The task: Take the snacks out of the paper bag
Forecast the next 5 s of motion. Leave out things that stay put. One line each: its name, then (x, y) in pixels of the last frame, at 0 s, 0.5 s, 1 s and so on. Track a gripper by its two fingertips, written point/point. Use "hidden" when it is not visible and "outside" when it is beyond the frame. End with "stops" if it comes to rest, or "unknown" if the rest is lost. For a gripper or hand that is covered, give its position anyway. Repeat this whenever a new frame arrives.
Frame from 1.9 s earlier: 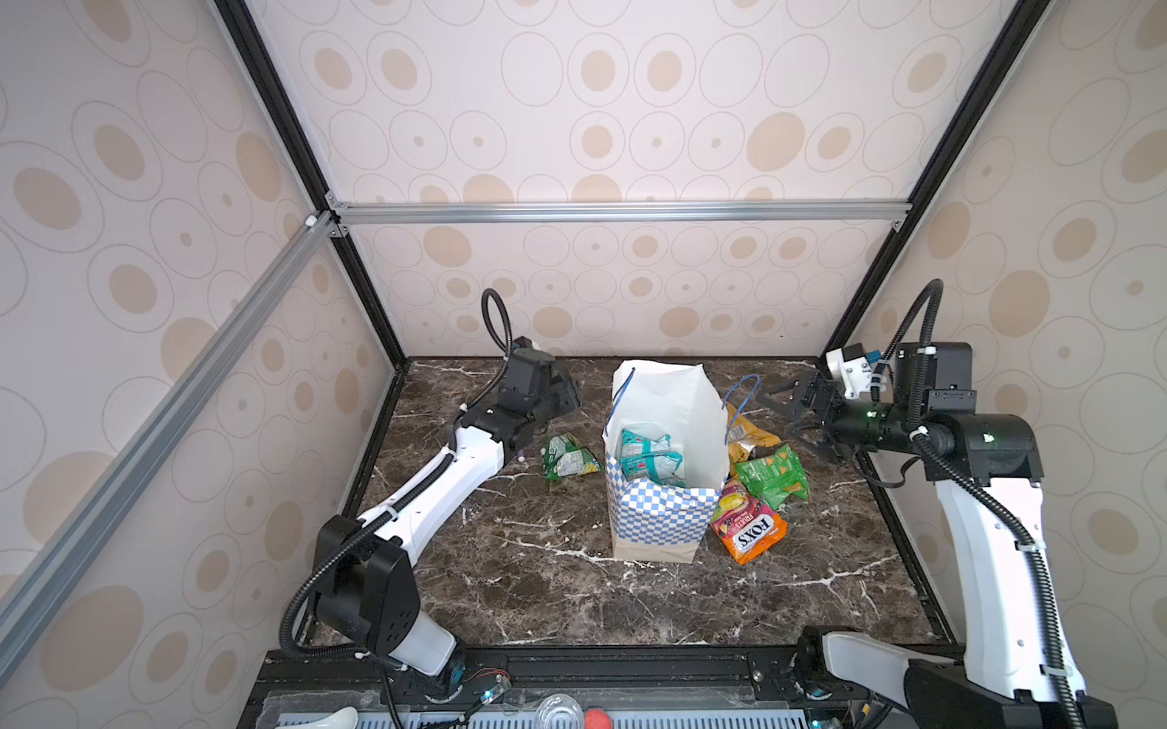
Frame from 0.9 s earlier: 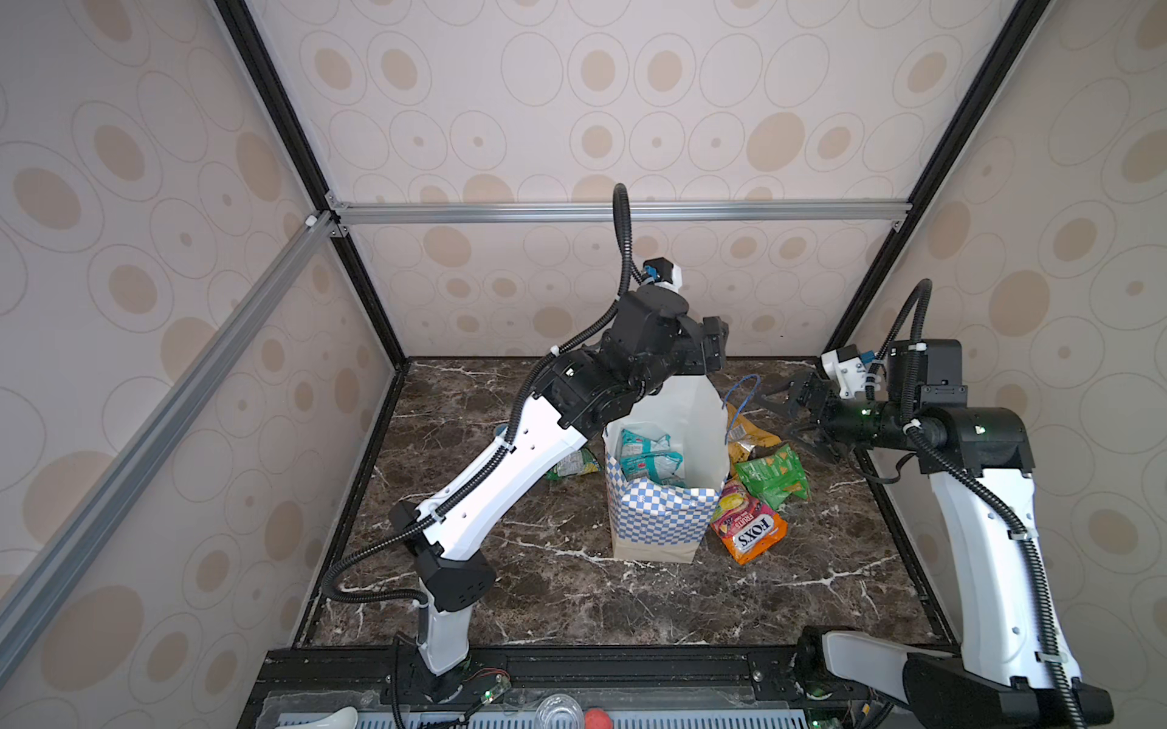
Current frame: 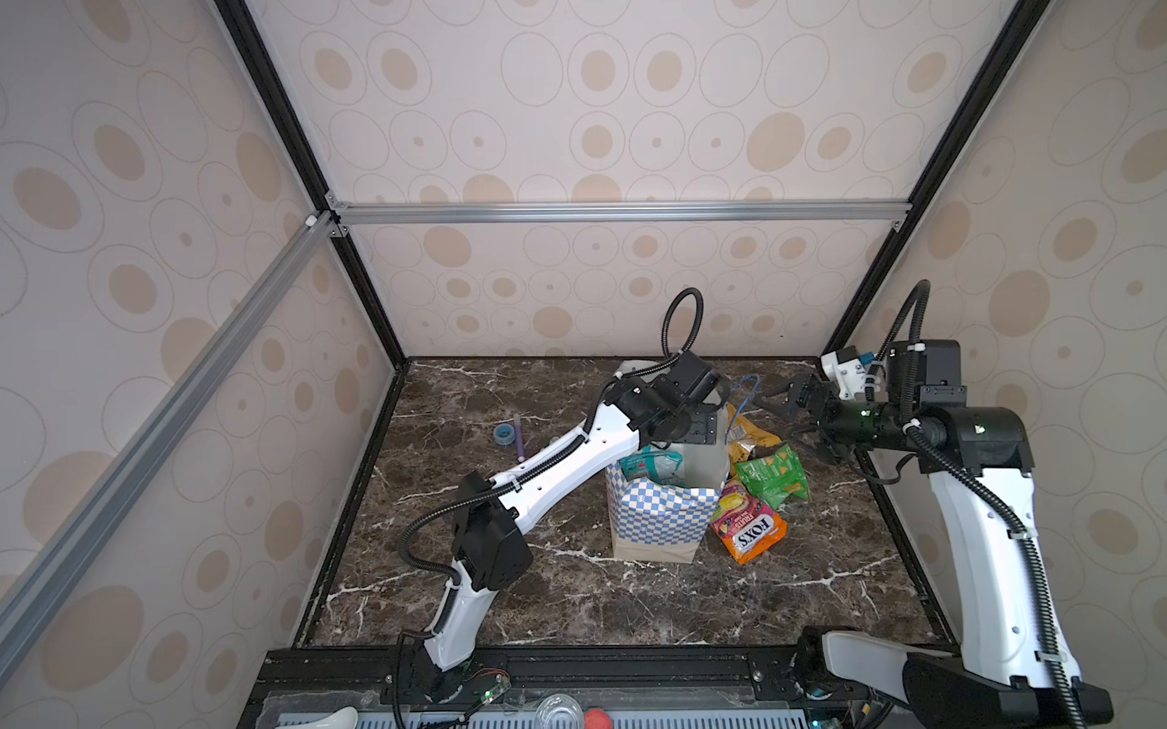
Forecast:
teal snack packet: (649, 463) (649, 467) hidden hidden hidden hidden hidden (671, 444) (679, 405) (682, 349) (629, 322)
robot's left gripper: (663, 425)/(707, 425) (650, 464)/(692, 468) (639, 486)/(683, 493) (641, 491)/(681, 498) (655, 494)/(670, 496) (658, 490)/(667, 492) (663, 466)/(670, 467) (670, 438)/(678, 438) (673, 410)/(680, 410) (678, 358)/(686, 357) (638, 297)/(647, 295)

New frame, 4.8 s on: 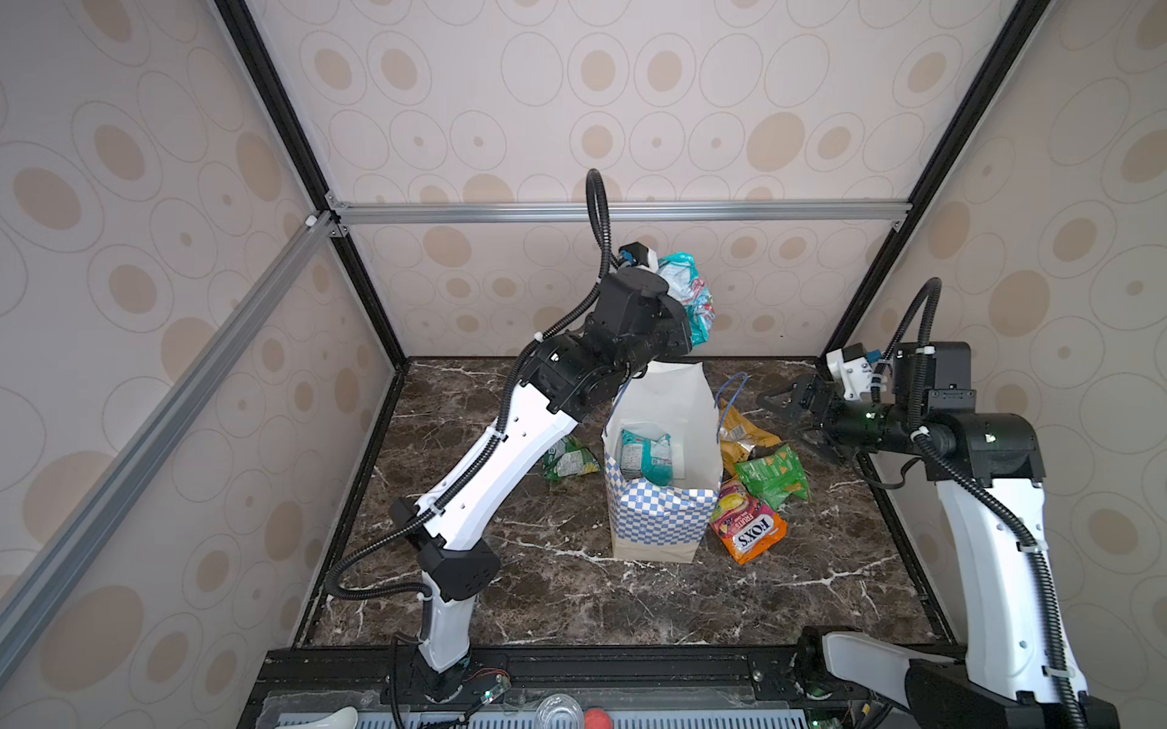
teal snack packet: (680, 301) (553, 354) (529, 466) (558, 511) (569, 507) stops
robot's left gripper: (671, 314)/(680, 312) (537, 340)/(545, 338) (519, 479)/(526, 476) (552, 513)/(557, 510) (557, 481)/(578, 469) (547, 388)/(574, 374) (586, 305)/(617, 289) (665, 343)/(713, 328) (675, 379)/(722, 370) (656, 434)/(702, 431) (648, 471)/(692, 473)
robot's right gripper: (758, 398)/(788, 430) (716, 397)/(762, 400) (665, 433)/(714, 408) (669, 446)/(719, 419) (676, 438)/(727, 412) (672, 430)/(725, 405) (682, 432)/(736, 407) (727, 419)/(786, 409) (735, 414)/(794, 410) stops

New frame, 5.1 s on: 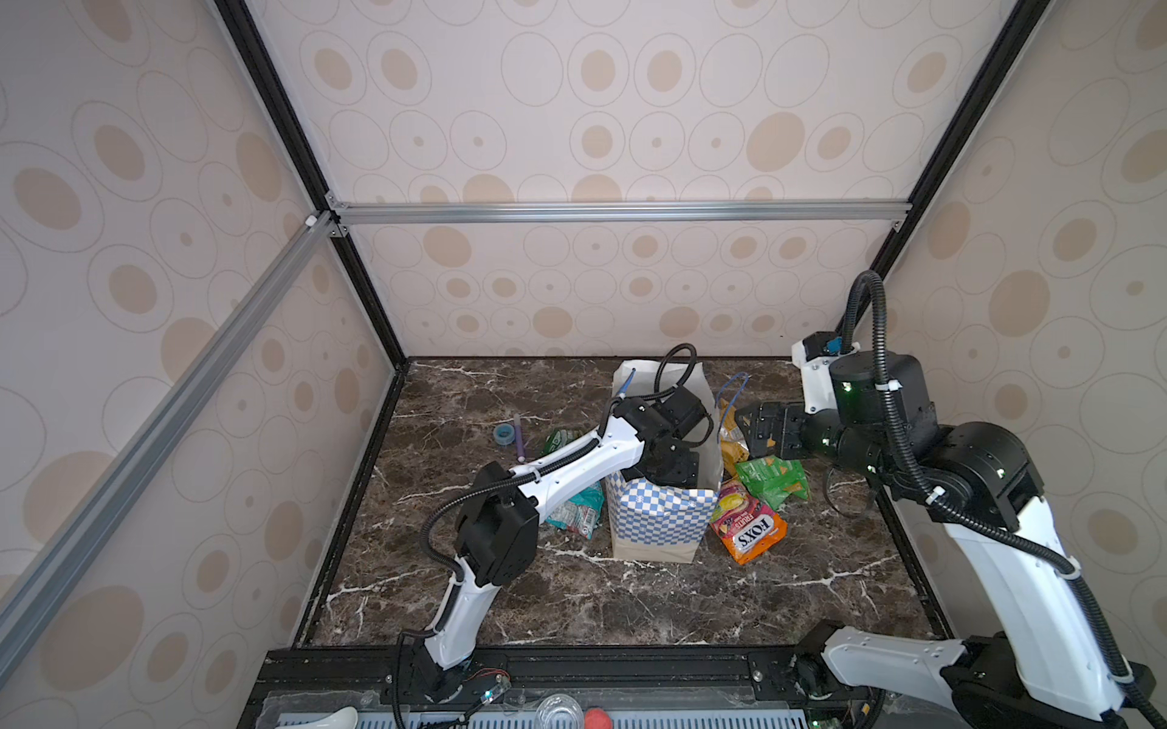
orange and yellow snack packet: hidden hidden hidden hidden hidden (657, 472) (664, 448) (672, 419) (678, 387) (617, 373) (555, 366)
robot's left gripper: (645, 478)/(689, 482) (635, 500)/(677, 508) (631, 515)/(662, 523) (646, 517)/(647, 518) (656, 489)/(657, 489) (665, 446)/(666, 446) (667, 412)/(669, 412) (677, 383)/(678, 383) (686, 334)/(688, 334) (670, 298)/(671, 298) (529, 305)/(530, 304)

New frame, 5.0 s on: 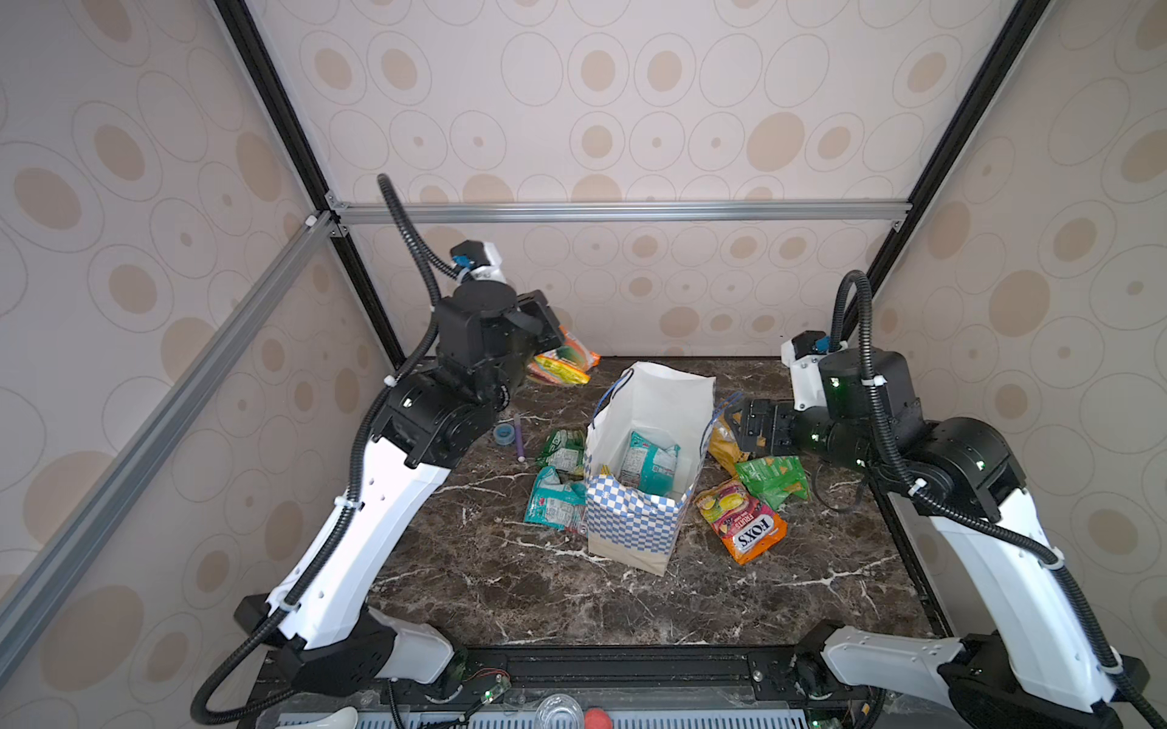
orange and yellow snack packet: (560, 359) (494, 463) (509, 534) (509, 548) stops
robot's left gripper: (541, 298)/(542, 297) (469, 421)/(470, 420) (484, 502)/(484, 501) (492, 502)/(501, 486) (479, 466)/(498, 438) (513, 337)/(539, 309) (620, 297)/(661, 279) (665, 366)/(704, 359) (641, 430)/(681, 429) (633, 480)/(671, 485) (624, 509)/(661, 517)
robot's right gripper: (728, 413)/(785, 412) (727, 414)/(784, 413) (726, 416)/(783, 415) (724, 416)/(780, 415) (724, 415)/(780, 414) (716, 417)/(770, 416) (705, 421)/(755, 418) (704, 420)/(755, 418) (707, 418)/(759, 416) stops

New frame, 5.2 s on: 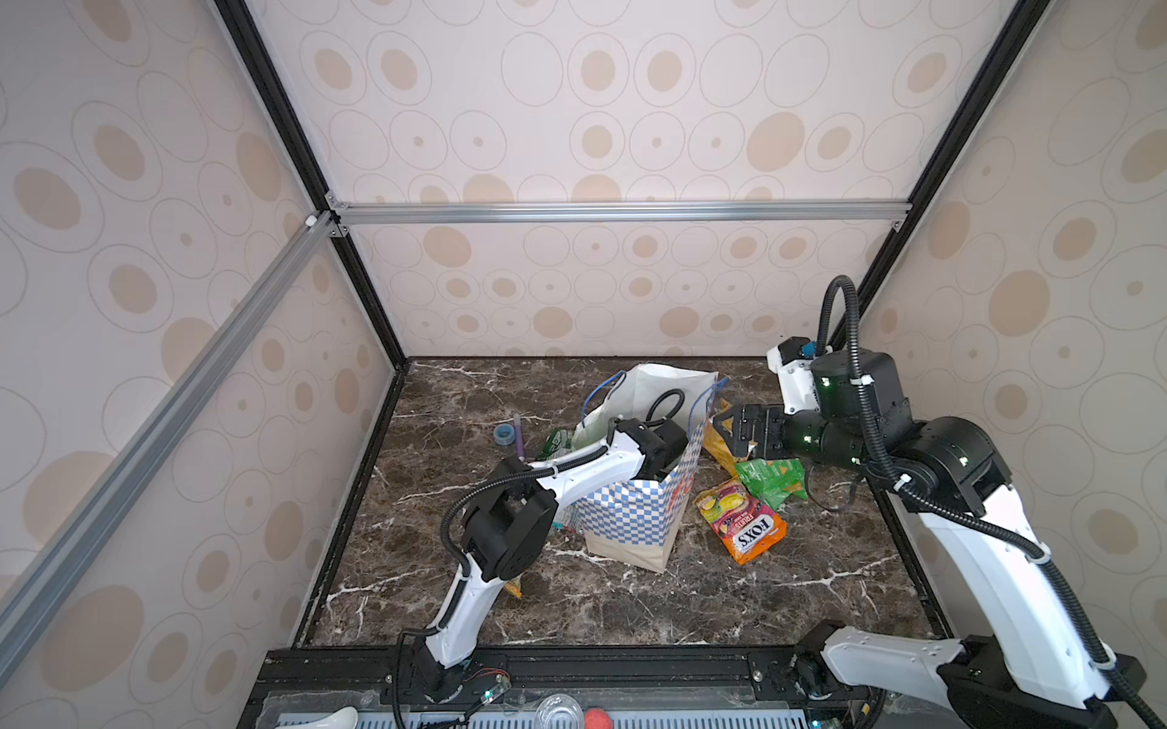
blue checkered paper bag: (642, 465) (644, 467) (644, 467) (641, 466) (636, 466) (645, 468) (659, 467) stops
orange and white snack packet: hidden hidden hidden hidden hidden hidden (655, 490) (663, 470) (672, 448) (686, 418) (708, 370)
robot's left gripper: (621, 517)/(657, 526) (628, 528)/(645, 533) (641, 509)/(654, 512) (608, 462)/(639, 474) (596, 498)/(625, 511) (636, 507)/(642, 508) (657, 473)/(658, 473) (672, 432)/(673, 432) (679, 410)/(681, 410) (696, 379)/(698, 379) (715, 314)/(716, 314)

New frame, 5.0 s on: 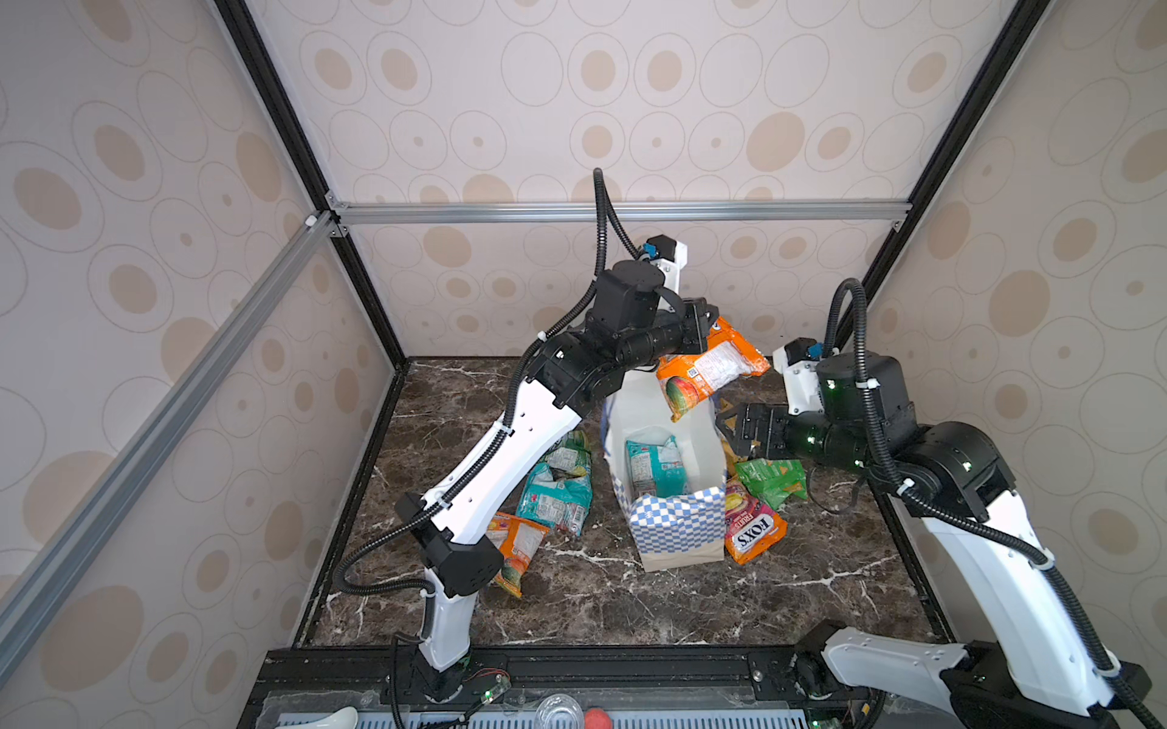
orange and white snack packet: (709, 366) (673, 357) (552, 423) (555, 503) (588, 545) stops
robot's left gripper: (714, 312)/(715, 311) (673, 299)/(674, 299) (539, 358)/(540, 357) (537, 475)/(538, 474) (578, 509)/(580, 508) (568, 493)/(584, 472) (557, 364)/(580, 335) (615, 355)/(667, 342) (618, 393)/(643, 389) (639, 371)/(640, 371) (639, 372)/(640, 371)
robot's right gripper: (719, 419)/(771, 420) (715, 421)/(767, 423) (712, 424)/(764, 427) (707, 424)/(757, 427) (719, 425)/(771, 428) (722, 422)/(774, 426) (709, 401)/(757, 402) (693, 402)/(737, 404) (691, 406)/(737, 408) (689, 395)/(727, 403) (654, 384)/(684, 393)

